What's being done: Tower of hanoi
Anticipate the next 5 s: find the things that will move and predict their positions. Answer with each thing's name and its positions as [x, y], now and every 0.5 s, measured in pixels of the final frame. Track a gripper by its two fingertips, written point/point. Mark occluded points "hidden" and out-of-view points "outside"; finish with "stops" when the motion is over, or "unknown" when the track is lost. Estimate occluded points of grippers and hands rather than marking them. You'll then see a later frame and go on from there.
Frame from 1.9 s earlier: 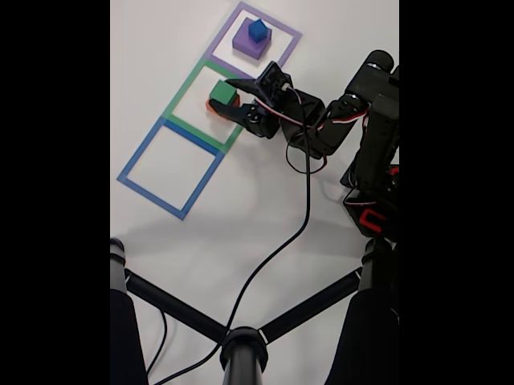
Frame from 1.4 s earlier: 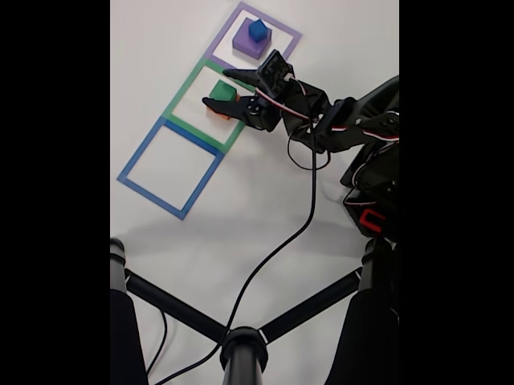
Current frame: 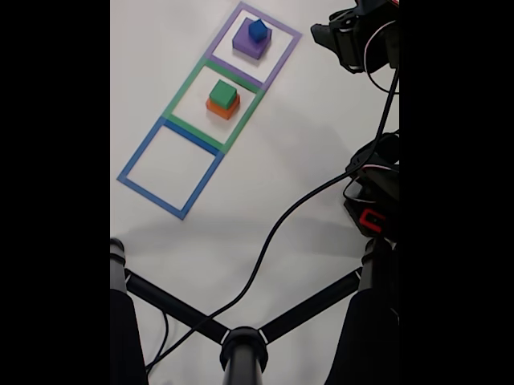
small blue cube: [258, 30] [258, 30] [258, 30] [258, 30] [258, 30] [258, 30] [259, 29] [261, 28] [263, 22] [265, 28] [267, 39]
black robot gripper: [312, 30]/[316, 26] [278, 40]/[304, 26] [264, 38]/[293, 22] [255, 34]/[283, 18] [245, 29]/[272, 14] [244, 29]/[268, 16] [245, 30]/[265, 18] [248, 27]/[265, 18] [250, 22]/[266, 12] [251, 32]/[268, 18] [252, 46]/[269, 28]

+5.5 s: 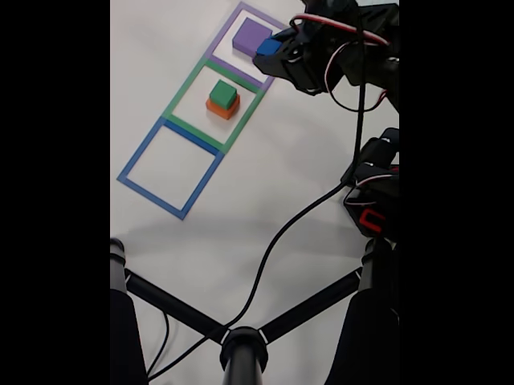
small blue cube: [269, 50] [239, 78] [229, 85] [224, 88] stops
black robot gripper: [253, 60]/[271, 38] [226, 83]/[240, 65] [215, 89]/[229, 73] [210, 93]/[223, 76] [209, 93]/[222, 76] [213, 88]/[225, 72] [235, 74]/[245, 59] [258, 59]/[265, 47] [288, 51]/[292, 43] [290, 52]/[311, 37] [258, 56]/[307, 26]

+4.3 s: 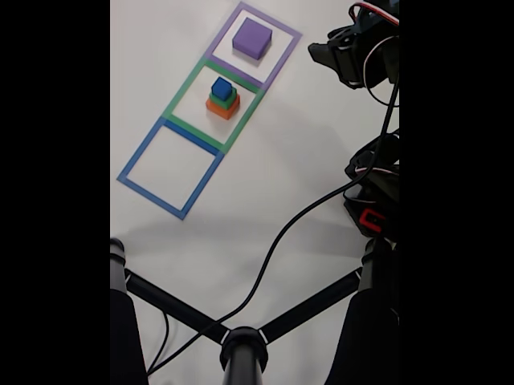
large purple block: [252, 38] [252, 38] [252, 38] [252, 38] [252, 38] [252, 39] [252, 39] [250, 32] [249, 15] [250, 7] [257, 39]
black robot gripper: [309, 50]/[312, 45] [262, 55]/[310, 25] [252, 59]/[304, 27] [244, 61]/[292, 29] [234, 61]/[280, 28] [230, 57]/[273, 26] [230, 52]/[268, 26] [234, 40]/[265, 22] [233, 23]/[263, 10] [235, 18]/[264, 3] [243, 60]/[273, 21]

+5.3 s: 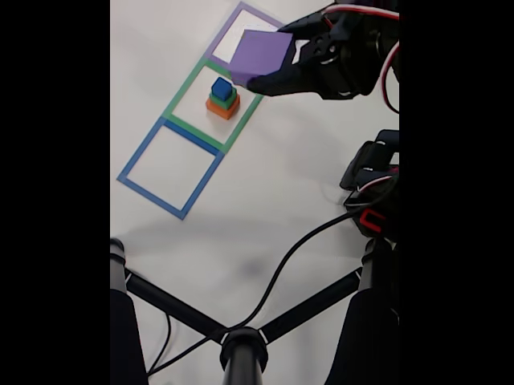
large purple block: [262, 59] [229, 96] [200, 130] [189, 153] [179, 162] [172, 166] stops
black robot gripper: [247, 85]/[278, 31] [219, 118]/[241, 71] [194, 150]/[208, 108] [184, 173]/[194, 134] [175, 181]/[184, 143] [168, 184]/[177, 146] [167, 189]/[175, 147] [163, 161]/[169, 132] [198, 121]/[202, 107] [262, 77]/[268, 67] [269, 83]/[291, 55]

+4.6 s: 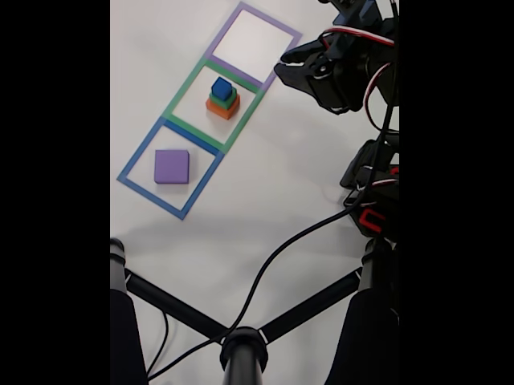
small blue cube: [222, 88] [222, 88] [222, 88] [222, 88] [222, 88] [222, 88] [222, 88] [222, 88] [222, 89] [215, 76] [242, 67]
black robot gripper: [275, 68]/[281, 59] [262, 86]/[286, 56] [231, 97]/[263, 59] [214, 100]/[243, 62] [210, 107]/[237, 70] [205, 111]/[230, 75] [204, 105]/[225, 75] [209, 97]/[224, 77] [210, 94]/[223, 78] [205, 81]/[218, 65] [230, 75]/[244, 54]

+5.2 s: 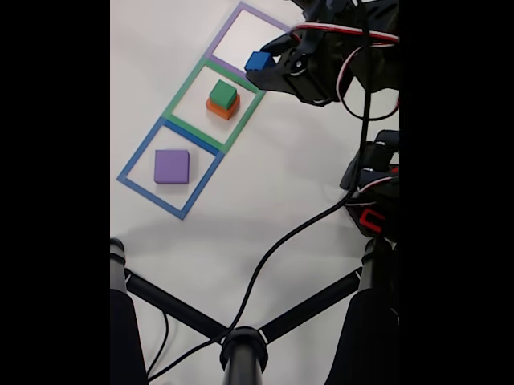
small blue cube: [259, 64] [265, 105] [239, 130] [202, 145] [172, 158] [172, 164] stops
black robot gripper: [247, 75]/[261, 51] [253, 118]/[261, 91] [228, 142]/[233, 117] [193, 155]/[198, 133] [165, 167]/[170, 148] [164, 173]/[168, 154] [161, 177]/[166, 154] [155, 181]/[162, 148] [175, 126]/[177, 111] [237, 85]/[241, 71] [281, 54]/[288, 43]

